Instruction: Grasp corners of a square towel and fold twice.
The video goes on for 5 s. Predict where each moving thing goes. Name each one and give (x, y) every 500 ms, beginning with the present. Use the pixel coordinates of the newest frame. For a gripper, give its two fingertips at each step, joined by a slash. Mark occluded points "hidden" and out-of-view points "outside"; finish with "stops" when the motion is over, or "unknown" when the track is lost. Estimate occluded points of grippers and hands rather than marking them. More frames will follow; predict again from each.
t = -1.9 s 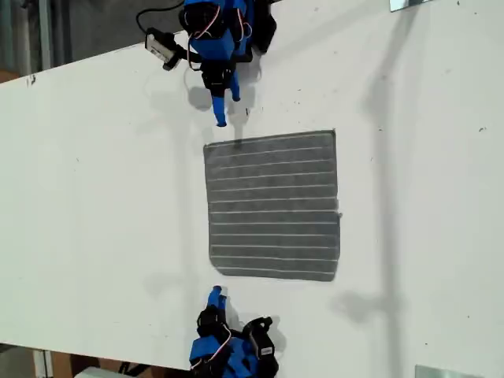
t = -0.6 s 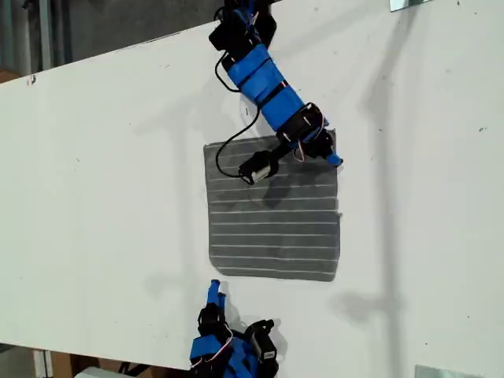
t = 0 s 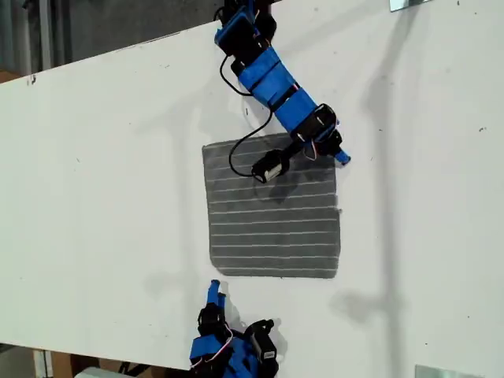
gray striped towel: (272, 205) (272, 204) (272, 204) (272, 205) (272, 206) (272, 206) (273, 206) (274, 207) (272, 207) (269, 208) (250, 209)
robot's left gripper: (218, 284)/(220, 292) (218, 284)/(220, 292) (218, 284)/(220, 292) (221, 283)/(223, 291) (238, 285)/(240, 291) (296, 266)/(292, 277) (325, 268)/(320, 282) (342, 255)/(340, 259) (343, 255)/(342, 255) (315, 254)/(315, 254) (266, 259)/(266, 259)
robot's right gripper: (319, 126)/(336, 151) (308, 119)/(326, 146) (310, 122)/(326, 147) (318, 132)/(319, 133) (318, 133)/(318, 133) (317, 132)/(318, 133) (316, 134)/(316, 134) (315, 134)/(316, 134) (304, 130)/(304, 130) (295, 138)/(296, 138) (254, 150)/(254, 150)

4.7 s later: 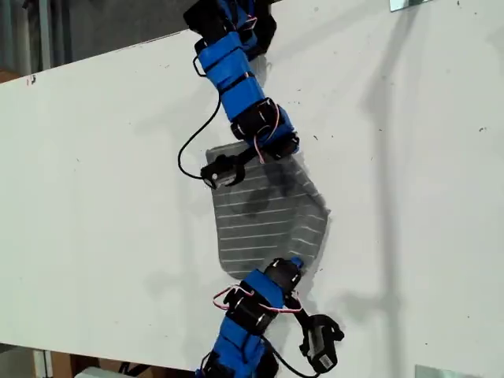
gray striped towel: (265, 209) (243, 209) (228, 214) (228, 214) (228, 214) (228, 214) (230, 214) (231, 213) (235, 214) (237, 215) (233, 198)
robot's left gripper: (303, 254)/(303, 254) (248, 263)/(248, 263) (214, 268)/(214, 268) (200, 260)/(200, 260) (200, 262)/(200, 262) (222, 260)/(222, 260) (231, 263)/(231, 263) (238, 264)/(238, 264) (236, 265)/(234, 272) (224, 283)/(222, 291) (224, 290)/(224, 297)
robot's right gripper: (286, 140)/(286, 141) (240, 152)/(240, 152) (209, 161)/(209, 161) (192, 168)/(192, 168) (192, 162)/(192, 162) (215, 154)/(215, 154) (226, 147)/(226, 147) (237, 144)/(237, 145) (236, 139)/(251, 162) (225, 140)/(238, 164) (222, 136)/(232, 158)

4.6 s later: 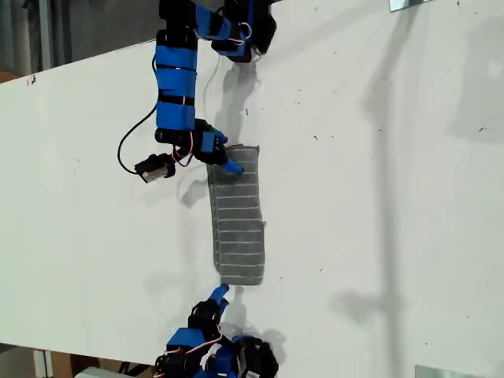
gray striped towel: (237, 215) (232, 194) (227, 172) (225, 163) (223, 166) (223, 177) (222, 188) (225, 194) stops
robot's left gripper: (223, 286)/(222, 294) (225, 290)/(226, 297) (224, 289)/(225, 297) (217, 289)/(218, 296) (215, 289)/(217, 296) (215, 289)/(217, 296) (215, 289)/(217, 296) (215, 289)/(217, 296) (215, 289)/(217, 296) (229, 284)/(230, 291) (241, 284)/(243, 291)
robot's right gripper: (223, 142)/(235, 166) (222, 135)/(231, 153) (223, 116)/(224, 116) (222, 97)/(222, 98) (212, 133)/(213, 134) (205, 179)/(205, 180) (215, 198)/(215, 199) (214, 203)/(225, 218) (215, 157)/(220, 176) (264, 130)/(267, 149) (282, 127)/(283, 141)

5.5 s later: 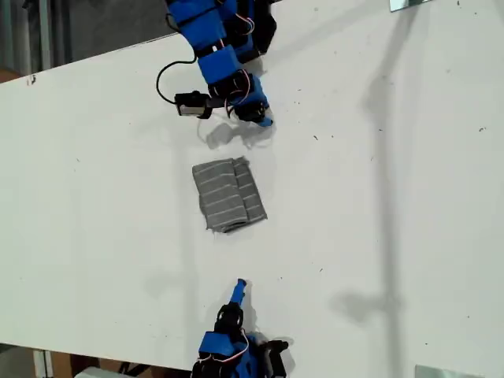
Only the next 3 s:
robot's right gripper: (261, 103)/(262, 117) (241, 95)/(240, 111) (236, 84)/(237, 87) (238, 77)/(238, 78) (235, 89)/(236, 90) (226, 97)/(226, 100) (229, 85)/(228, 89)

